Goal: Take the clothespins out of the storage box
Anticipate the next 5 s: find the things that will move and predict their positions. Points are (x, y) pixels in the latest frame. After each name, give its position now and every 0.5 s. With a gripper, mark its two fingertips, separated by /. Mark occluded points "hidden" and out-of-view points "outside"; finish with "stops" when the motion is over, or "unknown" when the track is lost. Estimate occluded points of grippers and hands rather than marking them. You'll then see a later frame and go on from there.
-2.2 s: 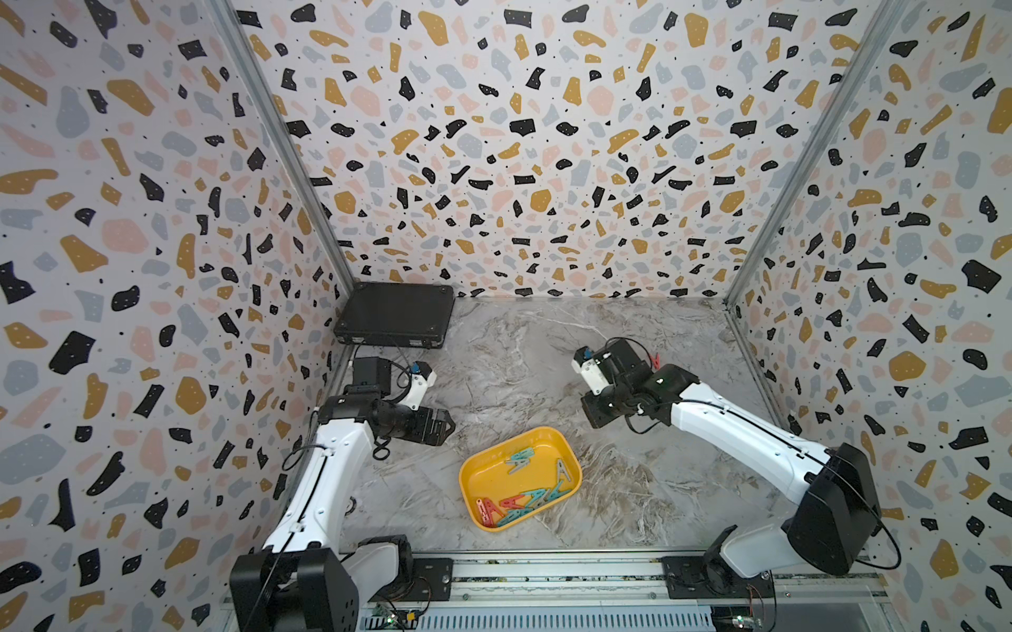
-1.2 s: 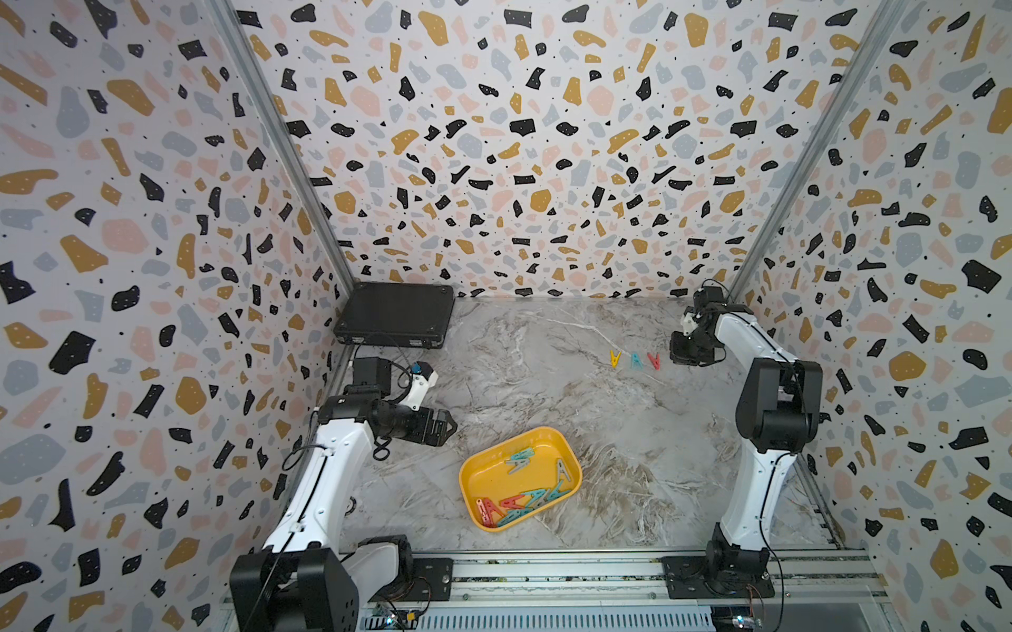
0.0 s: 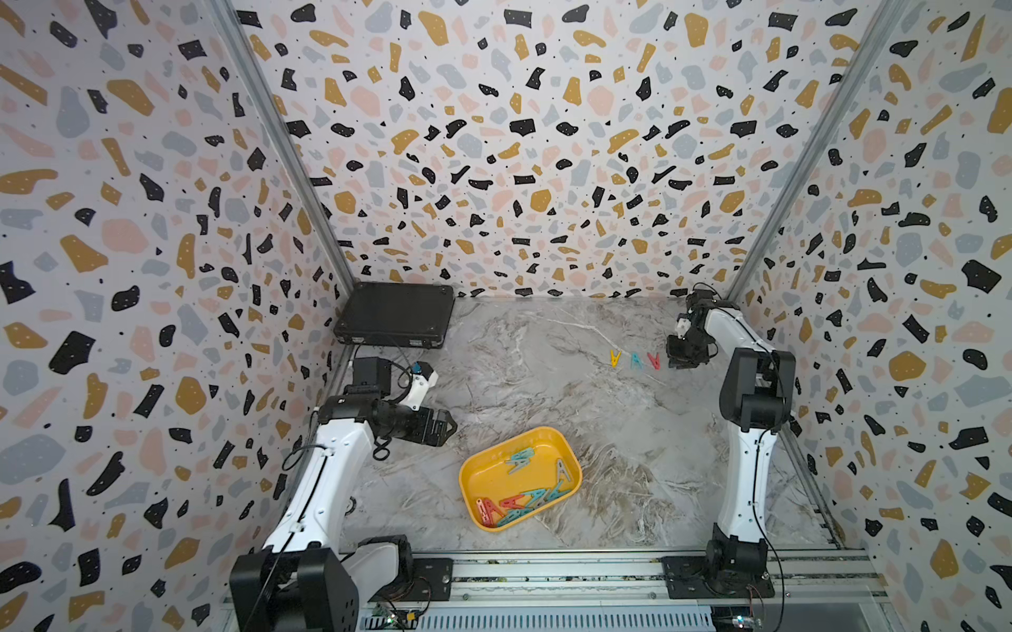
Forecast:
robot's left gripper: (419, 420)/(455, 428) (419, 420)/(455, 428) (417, 419)/(453, 428) (415, 419)/(452, 427) (408, 418)/(447, 425) (405, 417)/(444, 424) stops
robot's right gripper: (668, 365)/(676, 367) (672, 353)/(682, 355) (637, 374)/(650, 374) (571, 437)/(584, 431) (529, 465)/(544, 459) (521, 459)/(536, 458) (513, 458)/(526, 462) (507, 460)/(519, 464) (504, 464)/(517, 468) stops

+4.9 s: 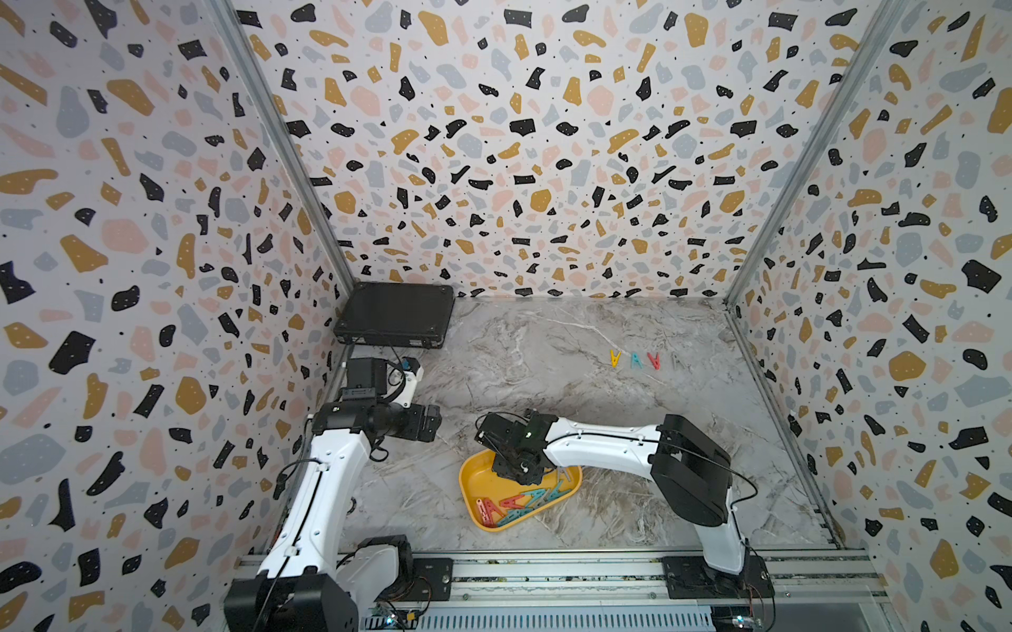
robot's right gripper: (506, 469)/(518, 473) (506, 463)/(519, 466) (507, 465)/(520, 468) (506, 467)/(519, 471) (507, 471)/(518, 474) (513, 471)/(516, 473) (511, 473)/(513, 473) (528, 437)/(530, 437) (616, 398)/(618, 398) (648, 389)/(650, 389) (615, 369)/(616, 368)

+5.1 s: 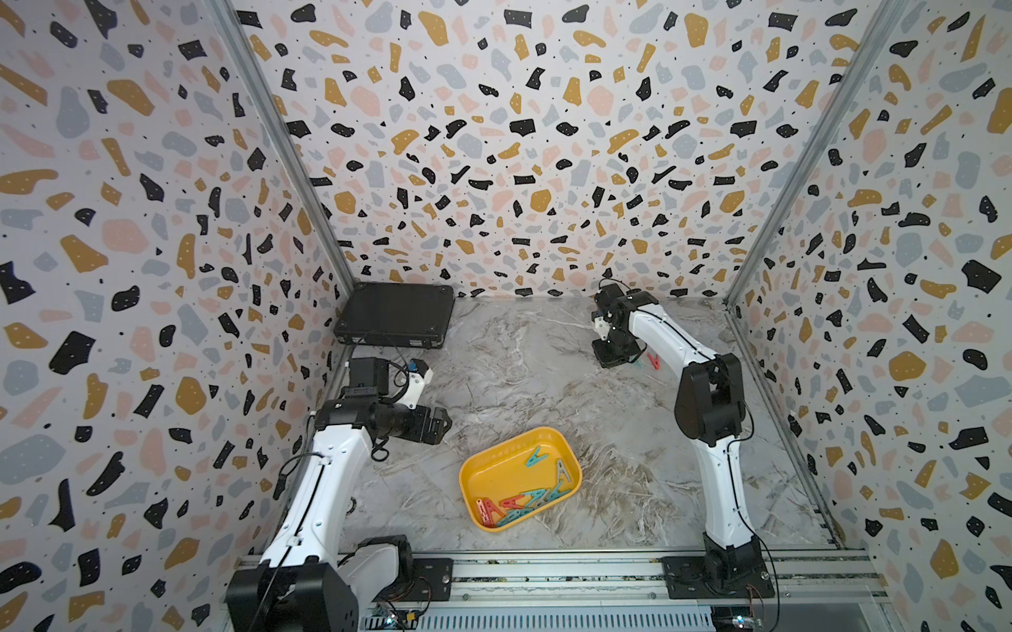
robot's right gripper: (607, 366)/(609, 366) (595, 366)/(596, 365) (594, 367)/(596, 366) (591, 369)/(598, 367) (592, 353)/(601, 350) (572, 433)/(579, 425) (547, 479)/(550, 468) (537, 472)/(539, 461) (537, 463)/(539, 453) (536, 466)/(538, 455) (535, 467)/(536, 462)

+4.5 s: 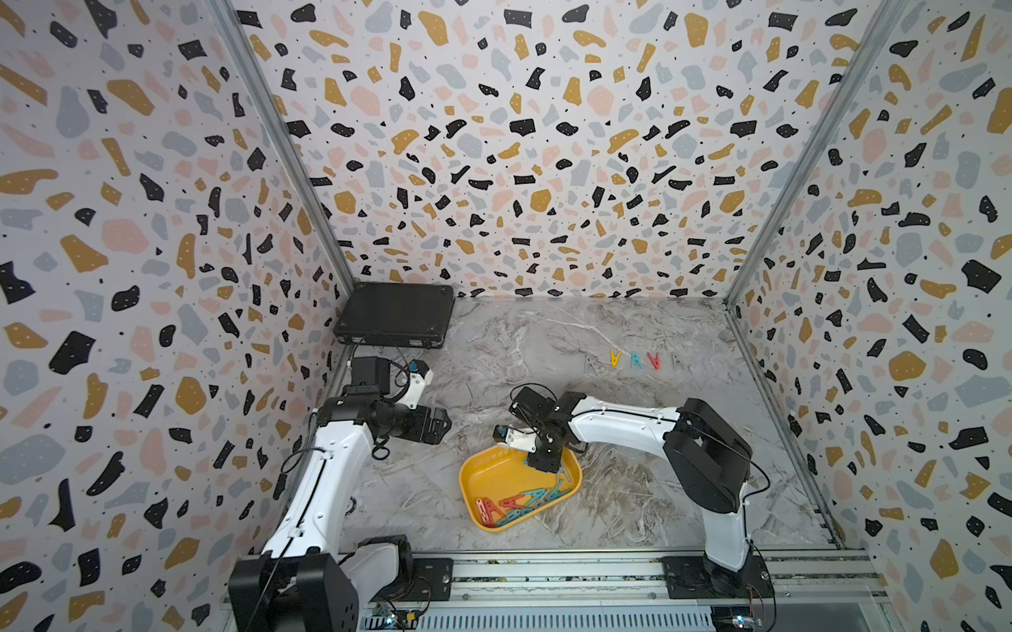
teal clothespin: hidden hidden hidden (530, 439) hidden hidden hidden hidden hidden hidden (593, 390)
robot's right gripper: (536, 466)/(539, 455) (535, 467)/(536, 462) (535, 466)/(535, 465) (559, 415)/(560, 414) (598, 401)/(599, 401) (589, 403)/(590, 403) (586, 394)/(588, 395) (588, 393)/(590, 394) (587, 391)/(596, 394) (573, 392)/(585, 392) (558, 465)/(569, 457)

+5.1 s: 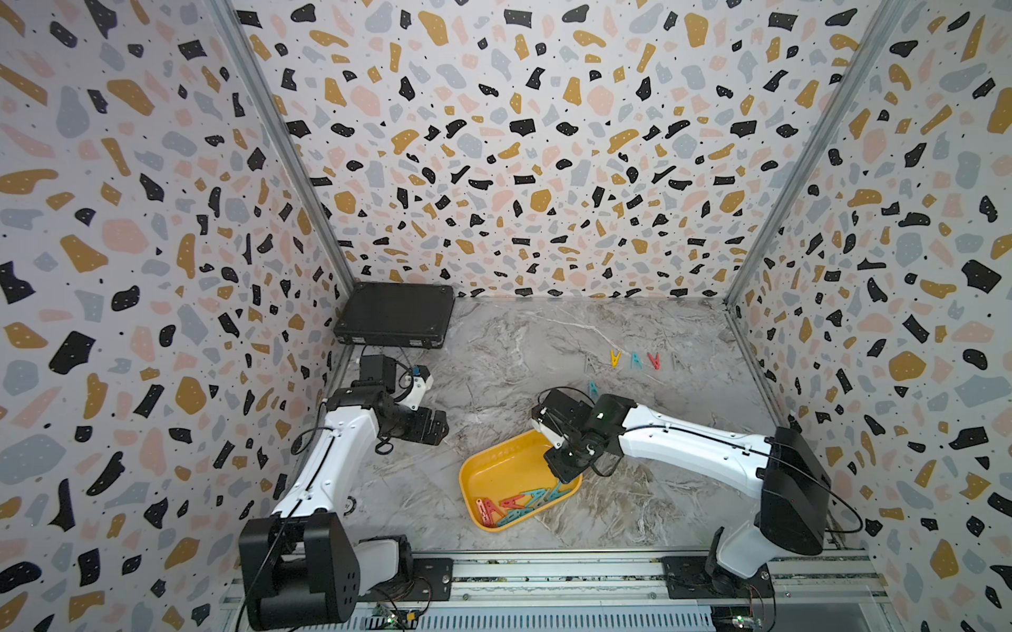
robot's right gripper: (554, 473)/(565, 464) (552, 473)/(566, 464) (547, 474)/(560, 466) (536, 472)/(543, 468) (532, 463)/(539, 458) (541, 437)/(548, 433) (612, 397)/(619, 397) (611, 394)/(618, 394) (611, 387)/(618, 387) (609, 385)/(619, 385) (608, 378)/(622, 379)

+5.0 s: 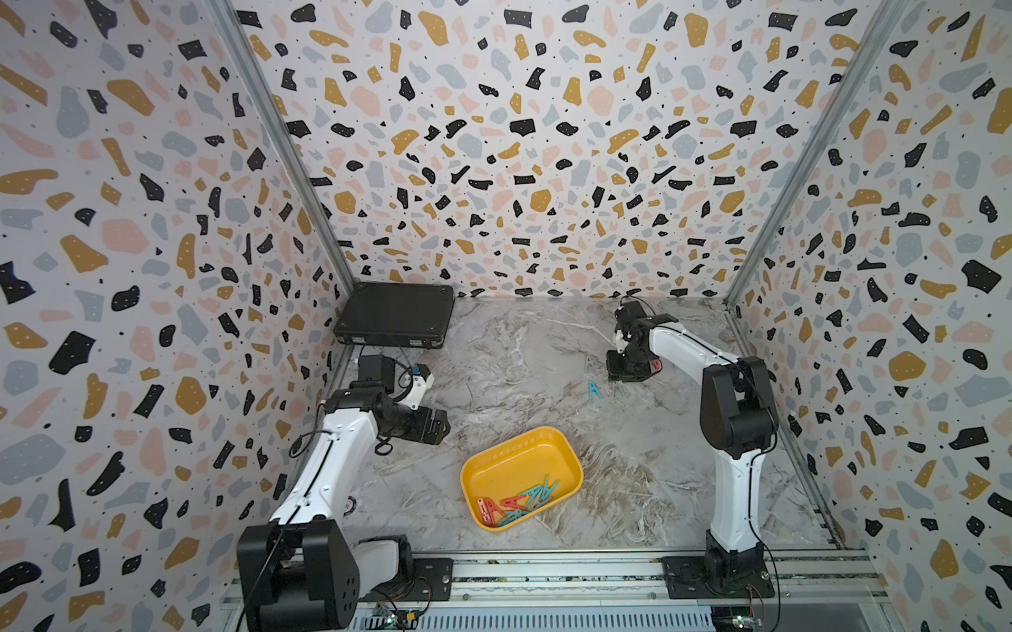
robot's left gripper: (411, 423)/(448, 430) (413, 423)/(450, 430) (433, 416)/(462, 433) (423, 421)/(457, 430) (406, 415)/(445, 422) (398, 414)/(439, 420) stops
robot's right gripper: (608, 379)/(621, 380) (596, 387)/(610, 384) (587, 438)/(600, 434) (518, 487)/(532, 473) (484, 516)/(496, 496) (481, 515)/(494, 496) (494, 493)/(503, 482) (502, 483)/(505, 479) (496, 488)/(509, 474) stops

